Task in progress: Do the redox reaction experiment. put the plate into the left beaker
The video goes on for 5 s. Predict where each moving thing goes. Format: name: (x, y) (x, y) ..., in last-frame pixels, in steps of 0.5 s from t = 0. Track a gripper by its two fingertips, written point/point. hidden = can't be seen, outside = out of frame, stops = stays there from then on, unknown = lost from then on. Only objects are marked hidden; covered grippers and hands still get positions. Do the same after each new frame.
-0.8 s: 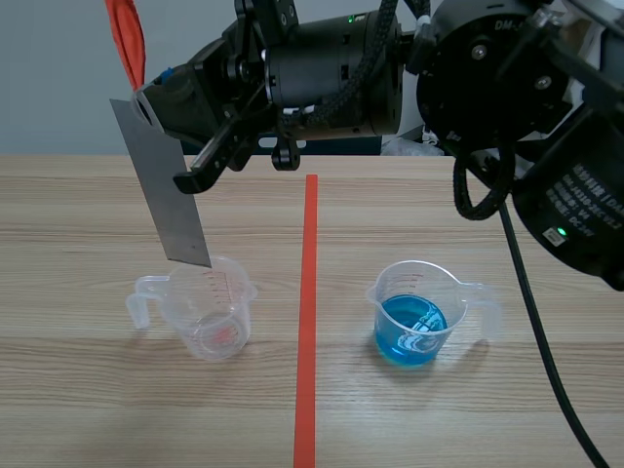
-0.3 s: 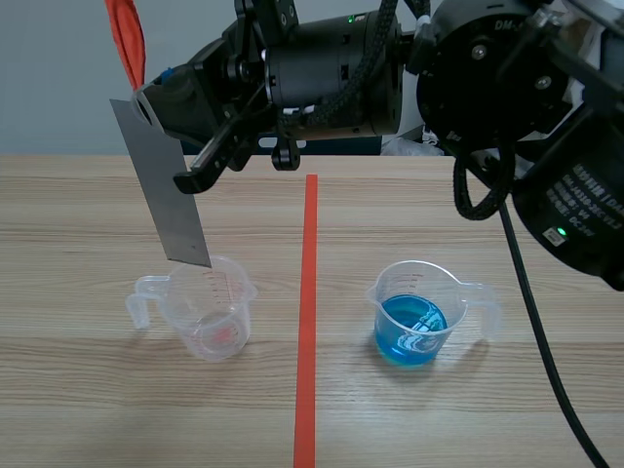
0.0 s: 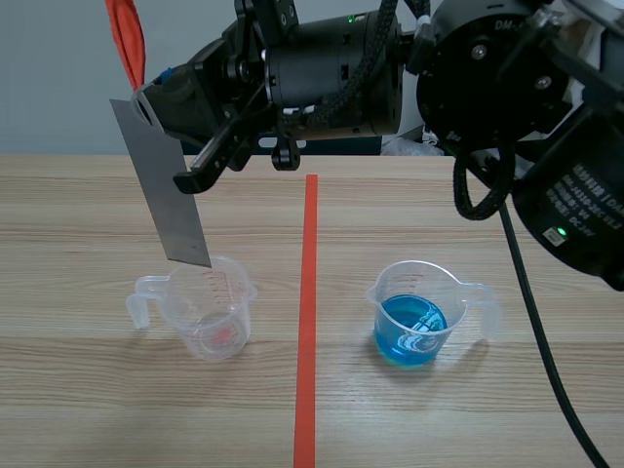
metal plate with red loop: (163, 179) (167, 188) (186, 212) (206, 235) (209, 253) (202, 266) (195, 280) (195, 282) (195, 284) (212, 278) (219, 278)
robot's right gripper: (149, 100)/(151, 99) (153, 113)/(154, 112) (193, 155)/(194, 154) (197, 176)/(198, 175) (202, 204)/(203, 203) (188, 239)/(189, 238) (188, 242)/(189, 240) (175, 275)/(225, 203) (166, 235)/(225, 177) (147, 215)/(209, 155) (136, 207)/(201, 145)

